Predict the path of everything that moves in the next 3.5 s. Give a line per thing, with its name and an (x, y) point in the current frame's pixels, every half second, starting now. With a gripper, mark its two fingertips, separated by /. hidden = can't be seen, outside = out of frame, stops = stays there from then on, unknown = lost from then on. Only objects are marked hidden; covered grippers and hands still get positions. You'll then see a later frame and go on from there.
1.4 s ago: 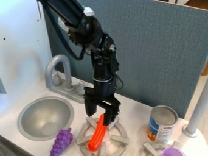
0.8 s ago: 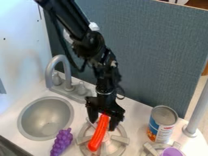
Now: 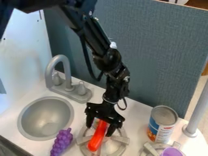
red toy sausage: (99, 133) (93, 133) (90, 126) (105, 148) hidden hidden (129, 155) (129, 155)
black robot gripper: (88, 127)/(108, 136) (86, 133)/(99, 140) (84, 127)/(97, 133) (102, 149)/(115, 155) (108, 155)/(122, 155) (112, 155)/(127, 155) (104, 152)/(122, 155) (115, 142)/(134, 154)

